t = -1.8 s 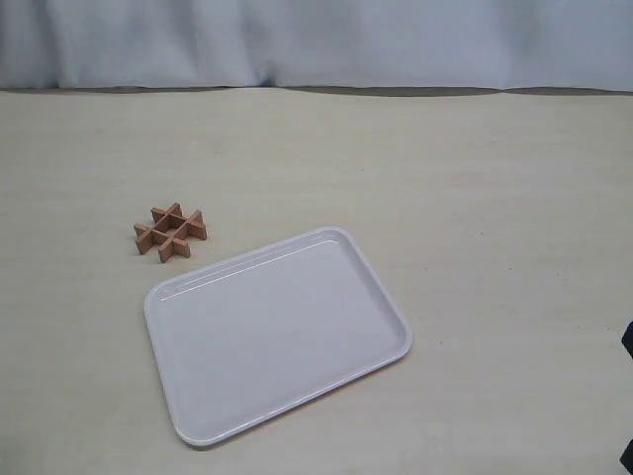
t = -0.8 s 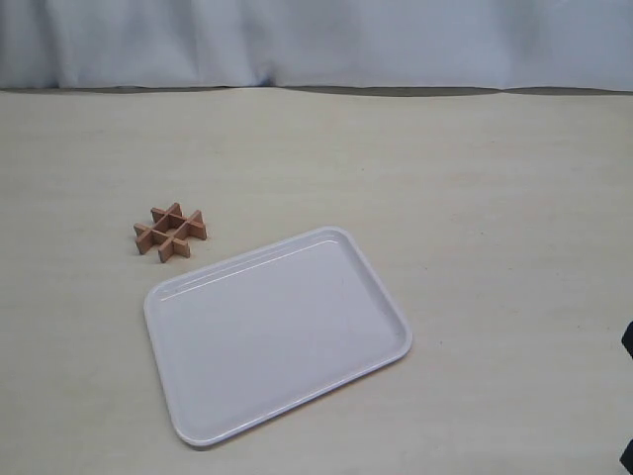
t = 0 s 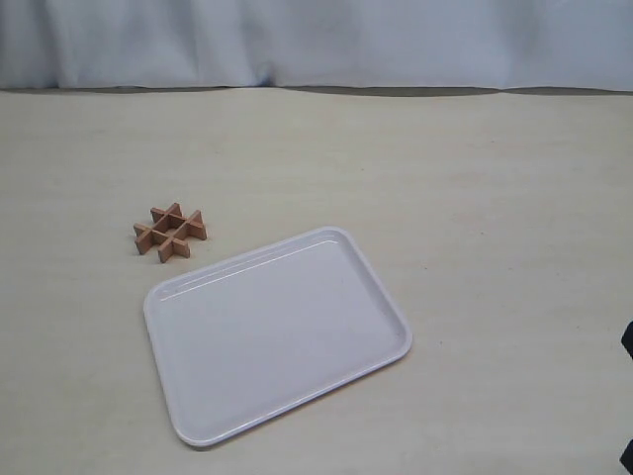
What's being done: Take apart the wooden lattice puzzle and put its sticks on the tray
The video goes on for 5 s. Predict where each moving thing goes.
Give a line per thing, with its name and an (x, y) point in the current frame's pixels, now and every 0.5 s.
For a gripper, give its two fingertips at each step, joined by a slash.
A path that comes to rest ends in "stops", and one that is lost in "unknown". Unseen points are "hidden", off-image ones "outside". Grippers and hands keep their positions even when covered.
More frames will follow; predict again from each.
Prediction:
robot's left gripper: outside (38, 148)/(38, 148) (150, 245)/(150, 245) (170, 234)/(174, 236) (156, 232)/(189, 245) (157, 240)/(188, 254) (155, 249)/(186, 264) (166, 242)/(185, 251) (165, 244)/(184, 252) (154, 242)/(173, 251) (163, 257)/(169, 259)

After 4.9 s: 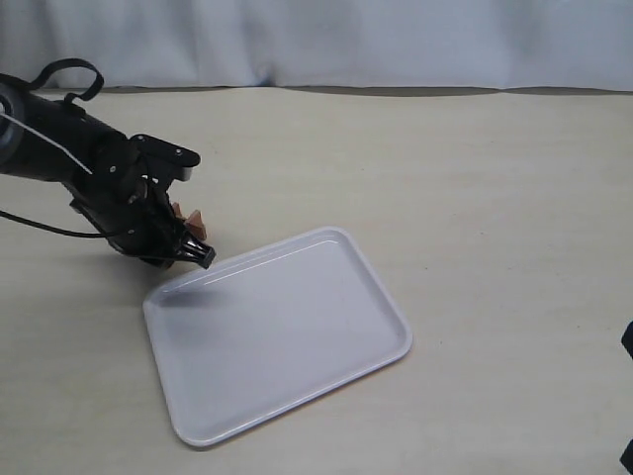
notched wooden stick: (180, 236) (179, 222) (197, 188) (241, 231) (284, 275) (302, 292) stops
robot's left gripper: (157, 256)/(173, 263) (163, 242)/(167, 244) (190, 212)/(193, 215) (280, 299)/(284, 302) (273, 294)/(300, 321) (71, 222)/(119, 242) (119, 238)/(159, 253) (143, 235)/(155, 240) (140, 241)/(152, 245) (132, 238)/(159, 249) (143, 243)/(147, 244)

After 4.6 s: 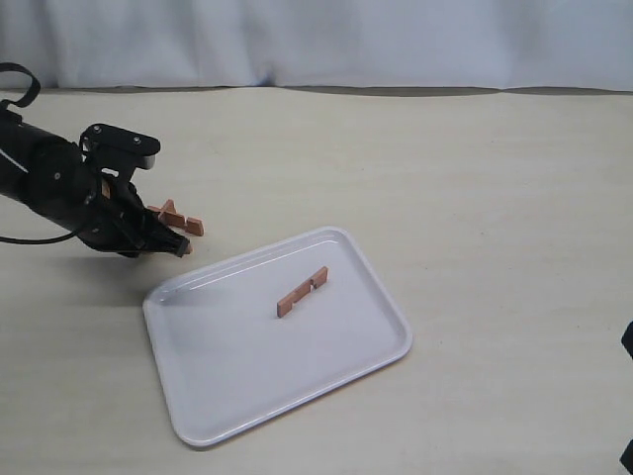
notched wooden stick: (155, 228) (151, 220) (203, 197) (322, 268) (347, 299) (344, 315) (339, 327) stops
robot's left gripper: (137, 240)/(154, 247) (142, 241)/(146, 242) (174, 193)/(178, 195) (317, 293)/(320, 297) (330, 321)/(333, 325) (323, 332)/(326, 336) (310, 310)/(333, 354) (201, 169)/(228, 185) (123, 201)/(189, 216) (128, 221)/(192, 242) (131, 224)/(192, 246)

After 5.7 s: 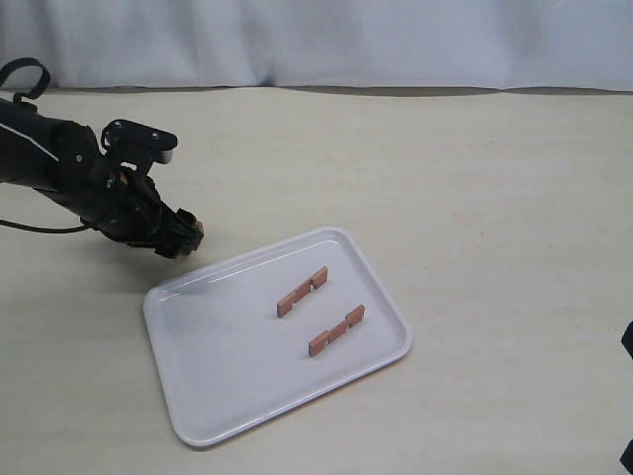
notched wooden stick: (162, 238) (153, 203) hidden hidden (278, 299) stops
robot's left gripper: (138, 227)/(190, 248) (129, 194)/(186, 212) (246, 237)/(296, 278) (252, 279)/(298, 320) (258, 226)/(310, 273) (139, 167)/(210, 195) (143, 176)/(211, 209) (144, 179)/(212, 210) (145, 204)/(213, 231) (148, 201)/(216, 225) (149, 207)/(217, 230)

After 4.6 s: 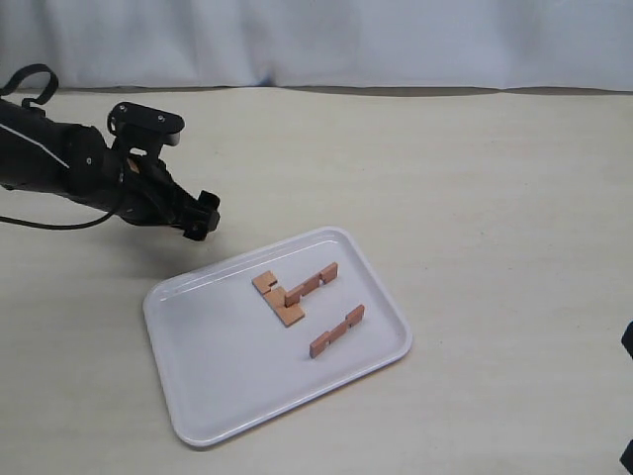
notched wooden stick: hidden hidden (178, 221) hidden (254, 300) (254, 306) stops
robot's left gripper: (148, 201)/(216, 224) (149, 206)/(217, 229) (158, 207)/(209, 225) (221, 219)/(270, 259) (236, 265)/(284, 307) (215, 241)/(275, 294) outside outside outside outside outside

